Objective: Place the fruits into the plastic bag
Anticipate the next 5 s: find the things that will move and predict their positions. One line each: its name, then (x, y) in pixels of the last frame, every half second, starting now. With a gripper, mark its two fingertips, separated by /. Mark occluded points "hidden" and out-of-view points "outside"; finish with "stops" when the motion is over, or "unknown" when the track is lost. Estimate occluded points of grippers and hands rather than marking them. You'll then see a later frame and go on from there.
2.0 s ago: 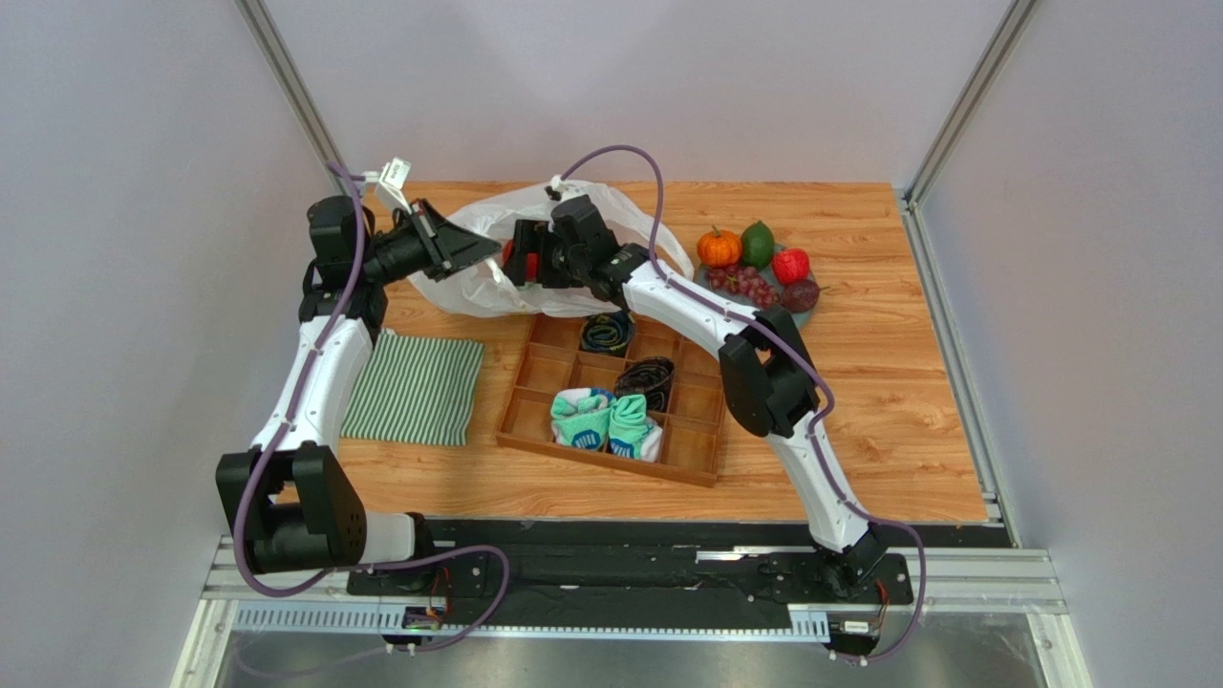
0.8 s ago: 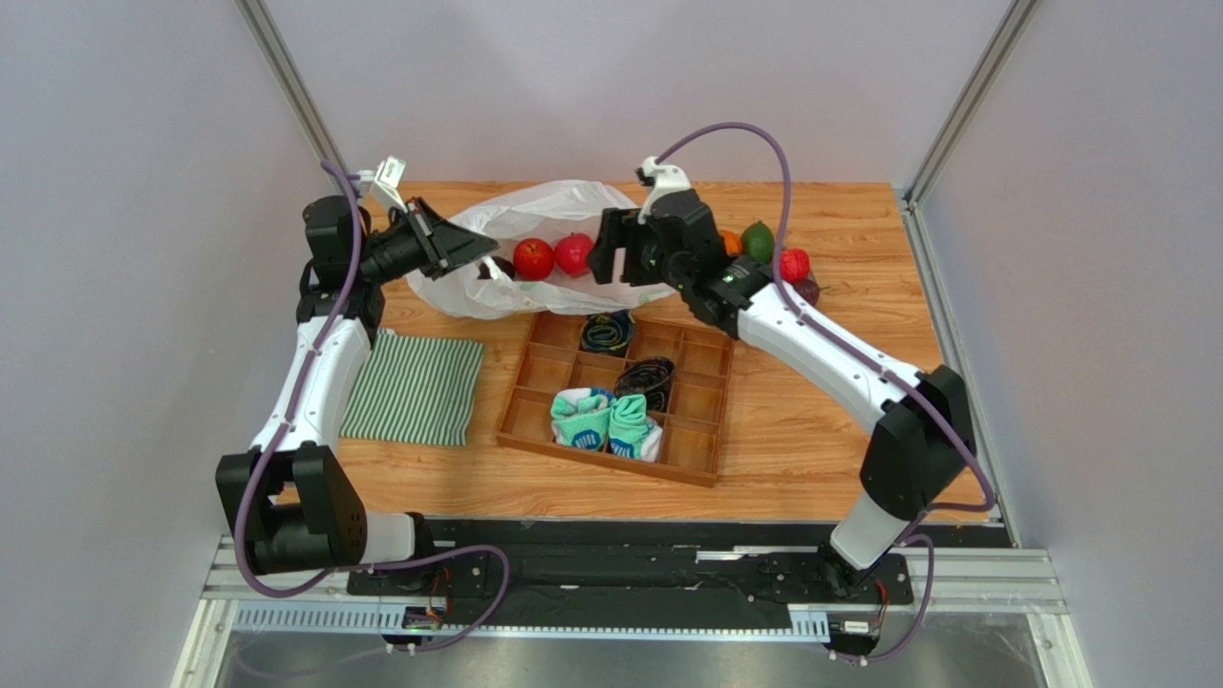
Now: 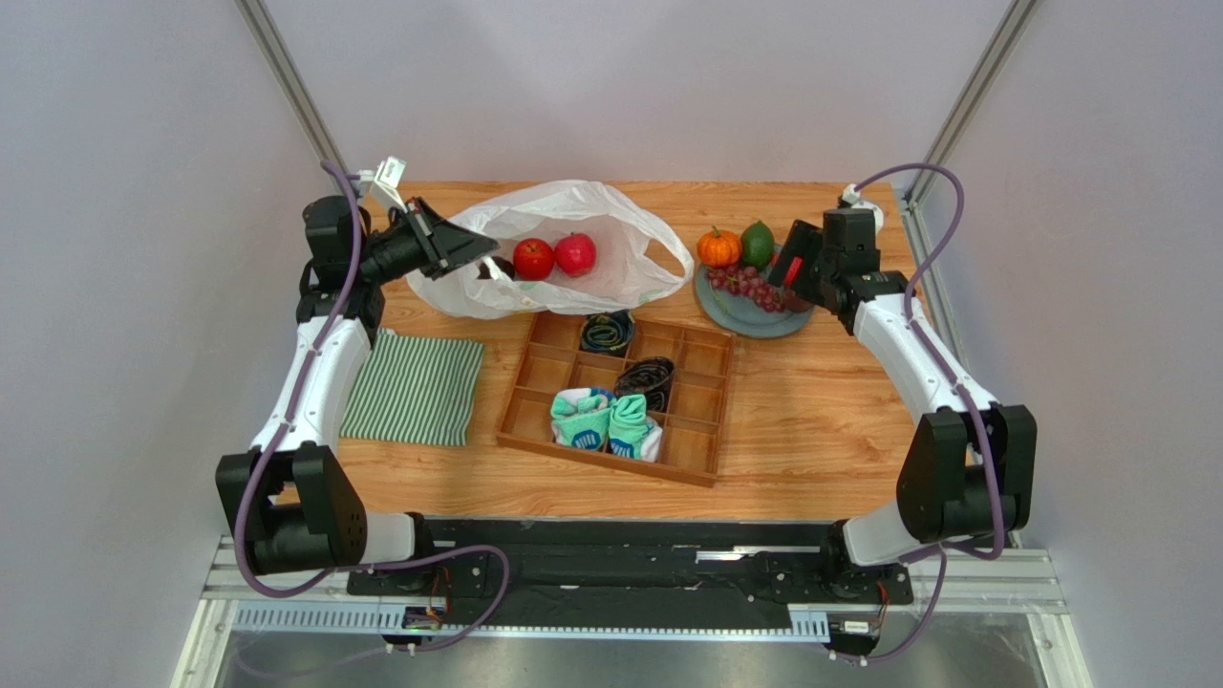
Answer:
dark purple fruit: (801, 294) (801, 294) (801, 294) (807, 296) (808, 298) hidden hidden hidden (529, 279) stops
right gripper: (774, 281)/(806, 300) (779, 288)/(810, 311) (781, 283)/(815, 306) (789, 289)/(820, 308) (790, 289)/(821, 309) (751, 256)/(782, 273) (595, 269)/(626, 275) (536, 264)/(566, 270) (520, 285)/(551, 291) (523, 291)/(558, 294) (552, 313)/(588, 313)

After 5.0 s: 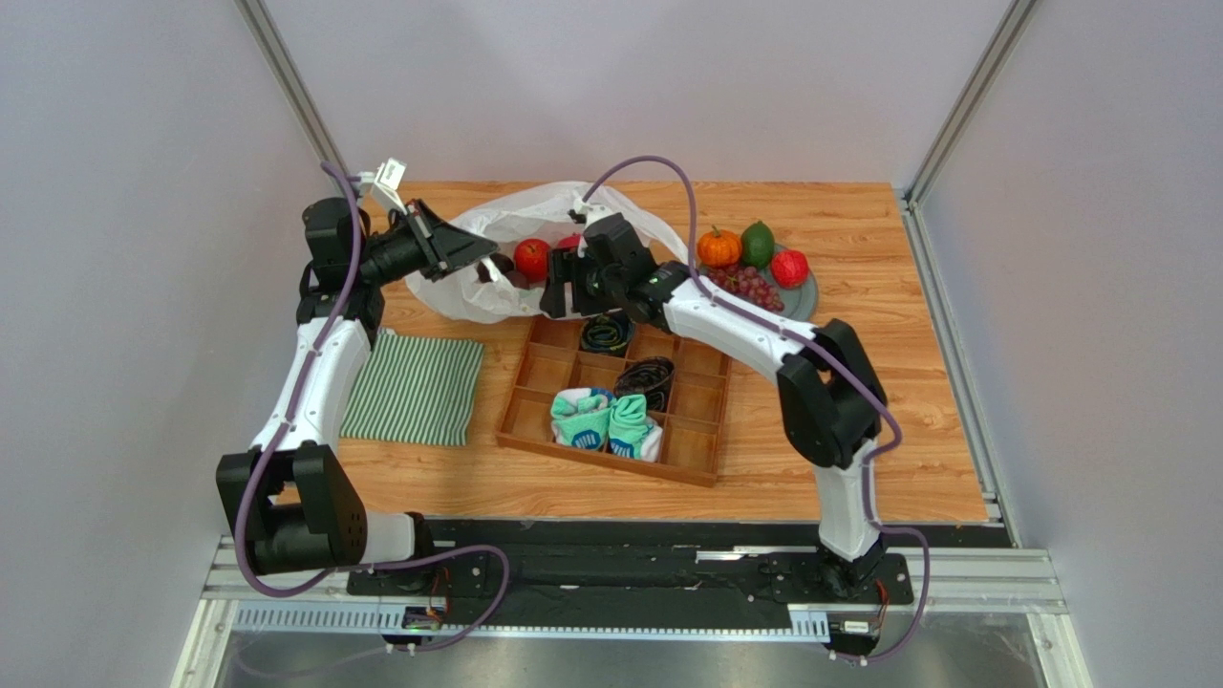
small orange pumpkin: (719, 248) hidden (719, 248) (719, 248) (719, 248) (720, 248) (722, 248) (722, 241) (679, 214) (567, 259) (519, 256)
right gripper: (548, 313)/(585, 313) (627, 291)/(661, 292) (696, 240)/(733, 245) (689, 239)/(735, 242) (690, 244)/(740, 245) (693, 248)/(740, 248) (699, 250)/(740, 248) (701, 245)/(741, 243) (671, 216)/(694, 235) (567, 263)/(594, 280) (511, 264)/(542, 275)

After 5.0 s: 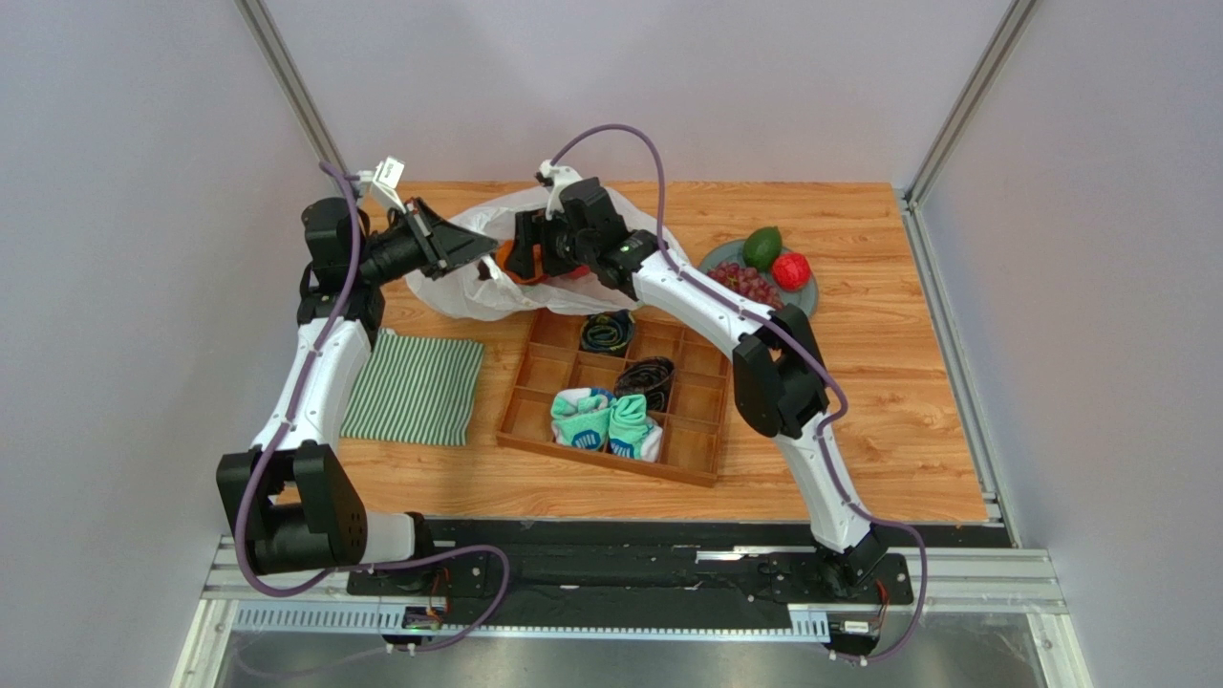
small orange pumpkin: (518, 256) (524, 286) stops
bright red fruit: (789, 271) (789, 271) (789, 271) (789, 271) hidden (789, 271) (789, 272) (791, 273) (797, 279) (798, 281) (761, 275)
right gripper: (510, 264)/(541, 275) (505, 273)/(537, 300) (503, 270)/(539, 300) (549, 299)/(587, 296) (687, 276)/(722, 279) (751, 269)/(786, 280) (774, 277)/(807, 287) (772, 264)/(808, 275) (778, 270)/(812, 279) (779, 273)/(813, 283) (741, 271)/(775, 282)

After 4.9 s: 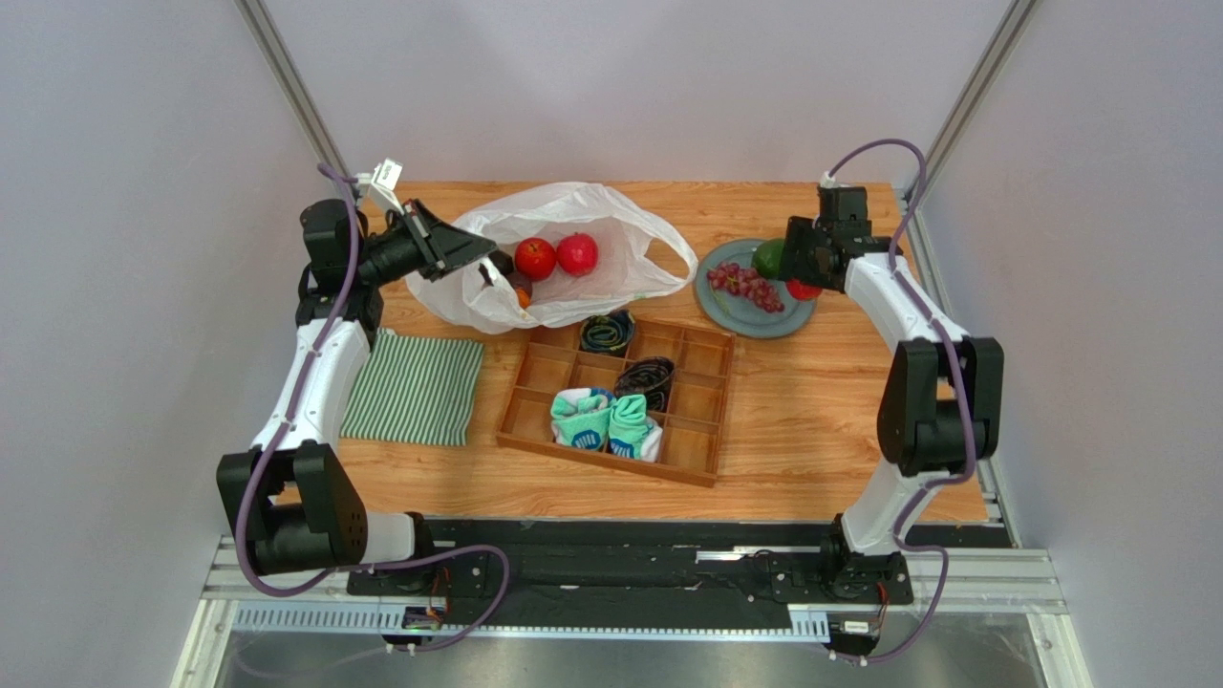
bright red fruit: (804, 281) (631, 259) (537, 267) (521, 278) (518, 281) (527, 283) (546, 281) stops
right gripper: (785, 273)/(820, 287) (612, 266)/(644, 270) (519, 271)/(552, 277) (504, 273)/(533, 293) (499, 272)/(531, 296) (501, 273)/(535, 298) (550, 282)/(591, 288) (697, 255)/(736, 265) (756, 247)/(793, 266) (758, 238)/(806, 276) (760, 234)/(810, 278)

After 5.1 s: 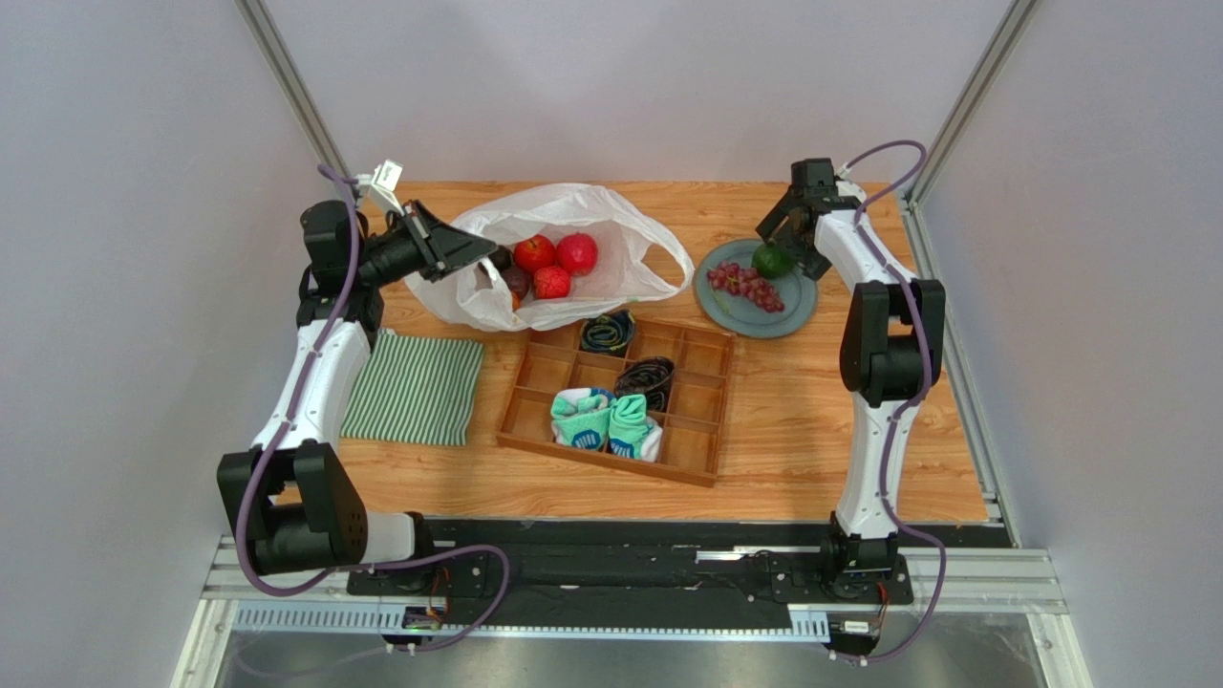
green avocado: (774, 258) (782, 267) (795, 266) hidden (579, 262) (564, 279) (559, 287) (564, 287) (589, 286) stops
right gripper: (761, 233)/(810, 277) (767, 248)/(803, 279) (779, 248)/(816, 283) (653, 257)/(683, 276) (565, 265)/(595, 279) (550, 277)/(581, 289) (538, 274)/(578, 289) (544, 278)/(582, 292) (566, 274)/(603, 287) (606, 287)/(636, 296) (728, 271)/(755, 279)

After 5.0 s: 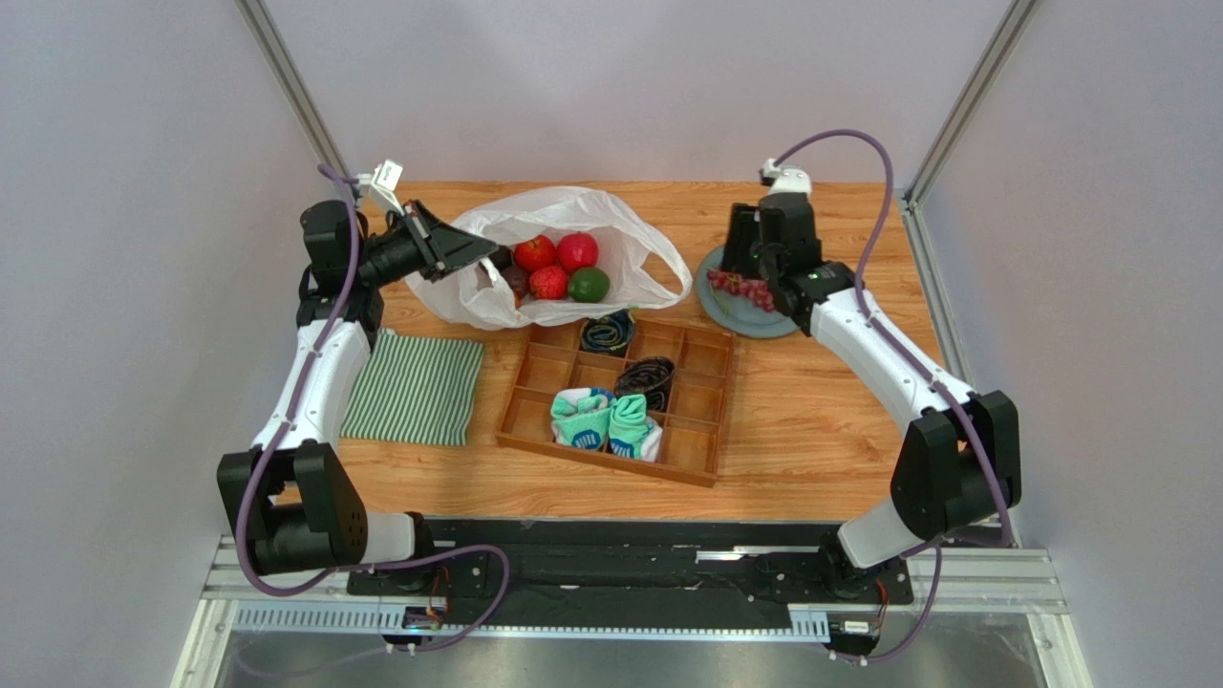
bunch of red grapes: (745, 287) (745, 287) (745, 287) (745, 287) (751, 281) (786, 245) (655, 270) (546, 264) (521, 283) (528, 290) (541, 293)
right gripper: (726, 269)/(753, 277) (768, 305)/(790, 315) (764, 302)/(785, 309) (766, 300)/(776, 304) (773, 291)/(782, 295) (796, 254)/(806, 260) (672, 270)/(681, 276) (562, 262)/(571, 268) (519, 284)/(529, 290) (507, 287)/(532, 300) (577, 291)/(609, 294)

